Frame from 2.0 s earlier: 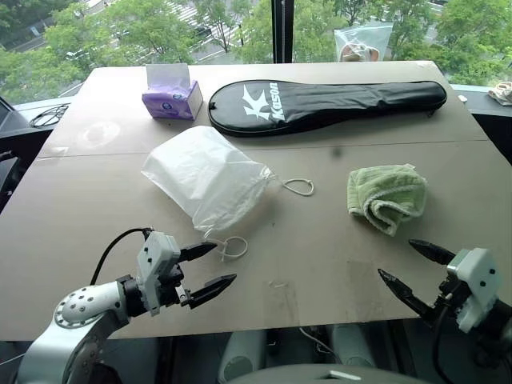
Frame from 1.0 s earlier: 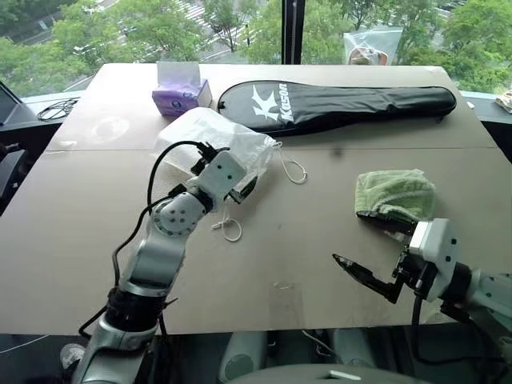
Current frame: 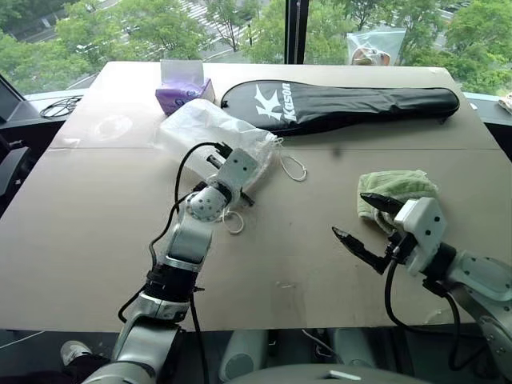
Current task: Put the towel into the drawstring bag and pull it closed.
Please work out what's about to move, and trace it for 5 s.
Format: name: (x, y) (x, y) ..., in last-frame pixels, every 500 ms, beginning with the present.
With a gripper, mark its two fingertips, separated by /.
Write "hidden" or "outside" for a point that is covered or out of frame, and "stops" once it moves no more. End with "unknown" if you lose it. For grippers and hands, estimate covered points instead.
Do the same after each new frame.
white drawstring bag: (219, 148) (217, 181) (198, 169) (196, 162) (194, 146) (208, 151) (221, 176) (219, 172) (218, 171) (218, 171) (216, 166)
left gripper: (240, 163)/(244, 167) (234, 200)/(236, 203) (212, 193)/(226, 212) (206, 182)/(218, 204) (200, 176)/(205, 182) (222, 162)/(224, 165) (250, 162)/(251, 164) (234, 186)/(255, 211) (234, 180)/(249, 209) (232, 179)/(251, 206) (230, 166)/(246, 193)
right gripper: (360, 194)/(332, 227) (354, 199)/(326, 231) (354, 204)/(327, 238) (355, 201)/(327, 234) (356, 199)/(327, 230) (378, 185)/(345, 209) (419, 173)/(384, 181) (390, 172)/(360, 191) (370, 186)/(342, 215) (366, 185)/(339, 216) (365, 186)/(338, 217)

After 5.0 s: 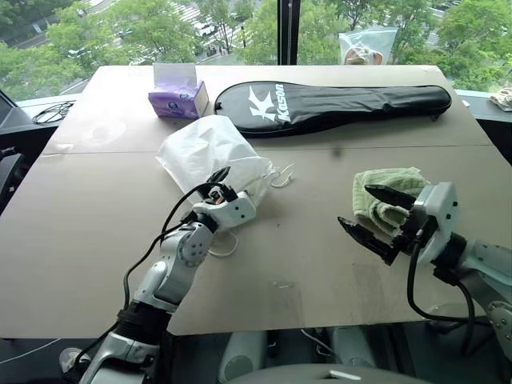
white drawstring bag: (216, 166) (214, 170) (211, 174) (228, 183) (237, 181) (239, 174) (241, 166) (243, 158) (251, 148) (254, 147) (252, 158)
green towel: (390, 198) (390, 198) (390, 198) (390, 198) (388, 202) (356, 206) (319, 207) (282, 207) (273, 205) (276, 198) (266, 179)
left gripper: (230, 166)/(246, 193) (231, 170)/(243, 186) (233, 178)/(237, 182) (255, 179)/(257, 182) (270, 177)/(271, 180) (274, 177)/(275, 180) (279, 177)/(280, 180) (284, 177)/(285, 180) (292, 184)/(293, 186) (301, 185)/(301, 187) (284, 173)/(284, 176)
right gripper: (365, 186)/(338, 217) (367, 185)/(338, 214) (368, 183)/(338, 212) (425, 173)/(393, 188) (400, 193)/(386, 202) (363, 201)/(357, 207) (326, 201)/(320, 206) (289, 201)/(284, 205) (283, 193)/(278, 198) (286, 188)/(282, 194) (288, 190)/(275, 199)

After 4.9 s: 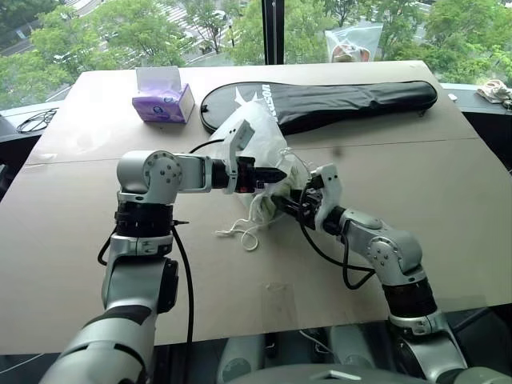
white drawstring bag: (253, 159) (248, 154) (241, 146) (237, 143) (241, 146) (245, 150) (243, 153) (253, 152) (255, 145) (244, 74) (279, 106)
green towel: (268, 181) (259, 169) (250, 160) (247, 157) (250, 161) (254, 164) (252, 166) (260, 164) (260, 154) (252, 104) (282, 128)
left gripper: (286, 174)/(286, 177) (276, 171)/(277, 174) (262, 169)/(263, 172) (257, 171)/(257, 174) (262, 172)/(263, 175) (268, 173)/(268, 176) (237, 171)/(245, 187) (237, 196)/(248, 212) (214, 170)/(221, 178) (141, 41)/(146, 44) (104, 52)/(109, 58)
right gripper: (284, 190)/(271, 198) (305, 189)/(290, 203) (309, 170)/(298, 181) (305, 157)/(293, 166) (304, 158)/(295, 168) (304, 160)/(296, 170) (304, 160)/(301, 163) (308, 162)/(305, 166) (324, 132)/(321, 135) (378, 29)/(374, 30) outside

